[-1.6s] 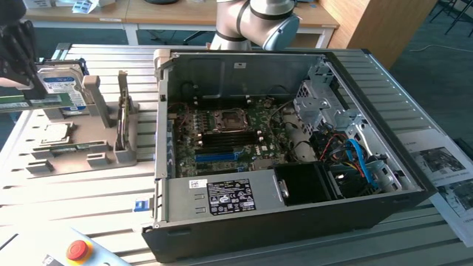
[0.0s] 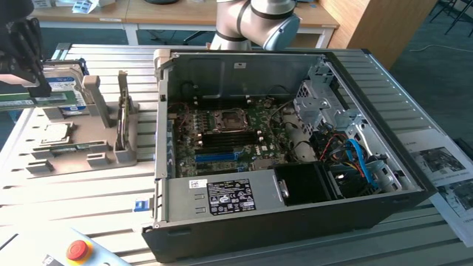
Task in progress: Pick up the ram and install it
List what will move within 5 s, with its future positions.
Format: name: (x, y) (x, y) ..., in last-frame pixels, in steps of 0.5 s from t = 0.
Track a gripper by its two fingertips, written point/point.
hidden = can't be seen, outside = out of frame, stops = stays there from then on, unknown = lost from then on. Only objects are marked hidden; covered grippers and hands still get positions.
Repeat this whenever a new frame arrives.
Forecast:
green RAM stick: (24, 100) (26, 100) (29, 100) (32, 100) (35, 100) (38, 100) (40, 100) (43, 100) (52, 99) (62, 99) (72, 99)
gripper: (44, 96)/(44, 97) (50, 96)/(49, 97) (54, 95)/(54, 96) (54, 95)/(54, 96) (56, 95)/(55, 96) (56, 95)/(56, 96) (58, 95)/(58, 96) (62, 95)/(61, 96) (71, 95)/(71, 96) (81, 95)/(81, 96) (91, 94)/(91, 95)

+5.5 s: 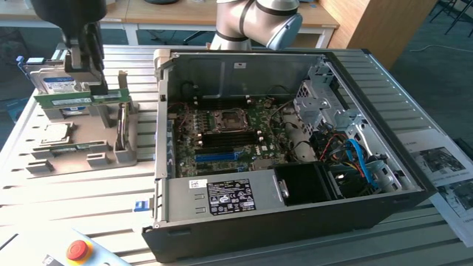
green RAM stick: (84, 98) (94, 98) (104, 98) (114, 98) (124, 97) (134, 97) (144, 97) (154, 96) (163, 96) (173, 96) (182, 95)
gripper: (102, 94)/(102, 95) (112, 94)/(112, 94) (122, 93)/(122, 94) (132, 93)/(132, 94) (142, 93)/(142, 93) (152, 92)/(152, 93) (161, 92)/(161, 93) (171, 92)/(171, 92) (180, 91)/(180, 92) (189, 91)/(189, 92) (198, 91)/(198, 91)

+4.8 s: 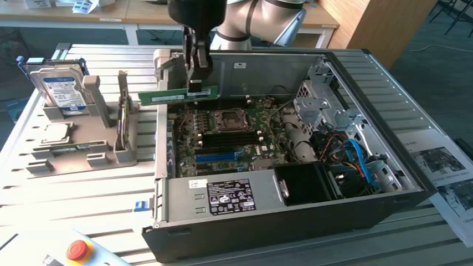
green RAM stick: (179, 95) (188, 95) (199, 95) (209, 95) (219, 95) (226, 95) (226, 95) (227, 94) (228, 94) stops
gripper: (195, 91)/(195, 92) (204, 91)/(205, 91) (215, 90)/(215, 91) (225, 90)/(225, 90) (235, 89)/(235, 90) (241, 89)/(241, 90) (241, 89)/(241, 90) (241, 89)/(241, 90) (243, 89)/(243, 90) stops

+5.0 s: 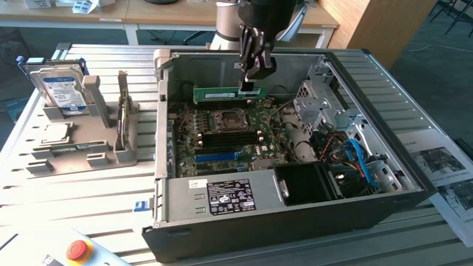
green RAM stick: (231, 94) (231, 94) (230, 93) (228, 90) (228, 87) (231, 87) (234, 87) (237, 87) (237, 86) stops
gripper: (245, 89)/(245, 90) (245, 89)/(245, 90) (244, 88)/(245, 89) (243, 85)/(243, 86) (242, 82)/(242, 83) (242, 82)/(242, 83) (248, 82)/(248, 83) (252, 82)/(252, 83) (252, 81)/(252, 82) stops

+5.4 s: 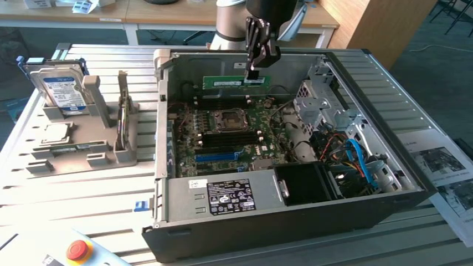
green RAM stick: (236, 82) (236, 82) (236, 83) (236, 86) (236, 89) (235, 95) (234, 102) (233, 106) (232, 109) (231, 112) (231, 114)
gripper: (250, 78)/(251, 78) (250, 78)/(251, 78) (250, 78)/(250, 79) (250, 81)/(250, 82) (249, 84)/(249, 85) (248, 88)/(249, 88) (246, 99)/(247, 99) (246, 102)/(246, 102) (245, 105)/(246, 105) (245, 107)/(245, 108) (244, 110)/(245, 110)

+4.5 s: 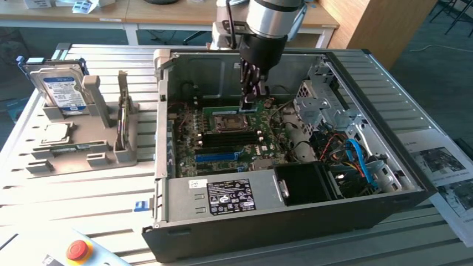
green RAM stick: (231, 112) (231, 114) (232, 116) (232, 119) (233, 121) (233, 122) (233, 124) (232, 127) stops
gripper: (245, 107)/(245, 108) (244, 110)/(245, 110) (244, 113)/(244, 113) (243, 115)/(244, 116) (243, 117)/(243, 118) (243, 117)/(243, 118) (244, 120)/(244, 121) (245, 123)/(245, 123) stops

